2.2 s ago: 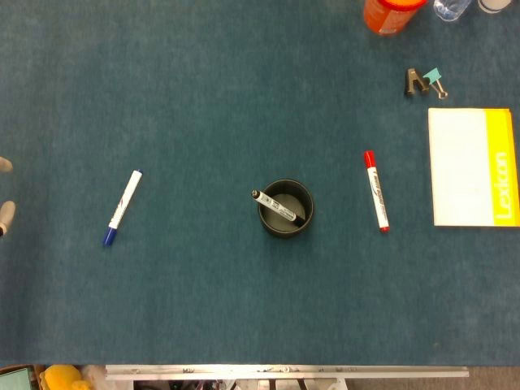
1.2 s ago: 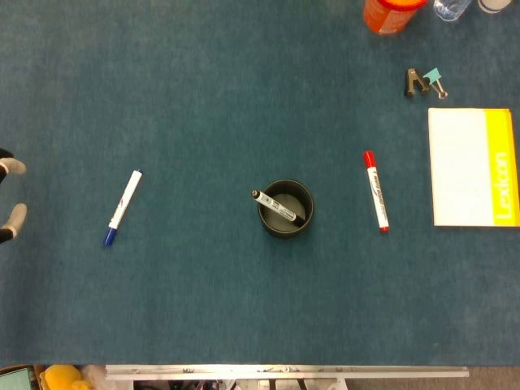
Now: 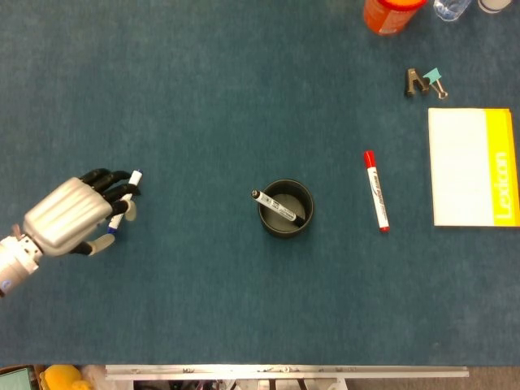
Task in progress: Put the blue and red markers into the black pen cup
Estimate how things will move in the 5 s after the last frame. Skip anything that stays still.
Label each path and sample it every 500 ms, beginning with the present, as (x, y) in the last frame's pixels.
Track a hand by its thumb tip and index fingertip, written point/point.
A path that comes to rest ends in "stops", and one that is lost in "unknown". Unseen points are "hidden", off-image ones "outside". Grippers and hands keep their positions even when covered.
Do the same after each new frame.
blue-capped white marker: (123, 208) (123, 208) (123, 208) (123, 208) (123, 208) (123, 208) (123, 208) (119, 205) (113, 203) (114, 208) (114, 208)
left robot hand: (111, 236)/(131, 218) (122, 232)/(147, 206) (110, 234)/(136, 211) (110, 242)/(138, 225) (111, 239)/(140, 227) (108, 235)/(136, 225) (100, 231)/(128, 220) (97, 227)/(121, 215) (98, 227)/(114, 218) (105, 233)/(119, 226) (106, 232)/(119, 226)

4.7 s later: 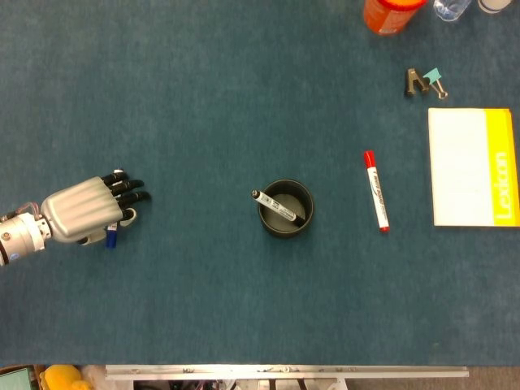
blue-capped white marker: (115, 208) (114, 208) (106, 209) (101, 214) (110, 208) (137, 204) (182, 207) (234, 217) (275, 210) (296, 207) (294, 210)
left robot hand: (106, 232)/(122, 225) (106, 232)/(118, 226) (106, 233)/(115, 227) (110, 236)/(117, 230) (118, 229)/(121, 219) (145, 221)/(147, 208) (190, 220)/(190, 205) (240, 225)/(241, 209) (276, 219)/(277, 203) (304, 213)/(304, 197) (300, 213)/(308, 188)

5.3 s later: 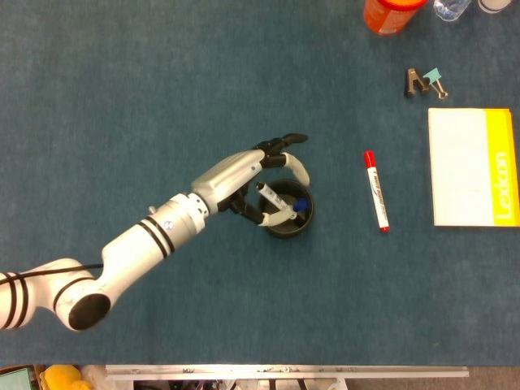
red-capped white marker: (376, 191) (376, 191) (376, 191) (376, 191) (376, 191) (376, 191) (377, 191) (383, 189) (388, 182) (376, 169) (336, 162)
left robot hand: (293, 213)/(307, 183) (223, 188)/(245, 132) (128, 169)/(139, 112) (58, 170)/(58, 114) (44, 178)/(44, 126) (43, 181)/(42, 131) (42, 181)/(41, 131) (41, 179)/(39, 130) (40, 177)/(38, 129) (43, 175)/(40, 127) (48, 176)/(46, 128)
right robot hand: outside (504, 192)/(499, 158) (481, 198)/(470, 169) (442, 212)/(422, 189) (409, 225)/(384, 208) (396, 227)/(371, 211) (394, 224)/(372, 209) (394, 221)/(378, 208) (391, 212)/(381, 201) (383, 197)/(377, 184) (348, 191)/(347, 177)

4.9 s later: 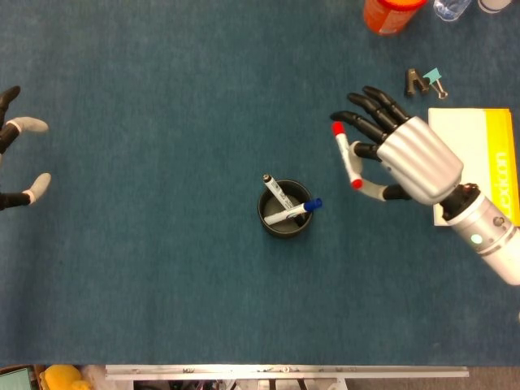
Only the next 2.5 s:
red-capped white marker: (347, 155) (308, 197) (300, 230) (299, 229) (290, 222) (290, 222)
left robot hand: (48, 175)/(45, 128) (50, 178)/(48, 131) (50, 180)/(49, 133) (45, 179)/(44, 132) (36, 175)/(35, 128) (4, 174)/(1, 127)
right robot hand: (357, 184)/(356, 171) (323, 222)/(322, 207) (315, 248)/(314, 233) (334, 226)/(324, 197) (375, 180)/(349, 115) outside

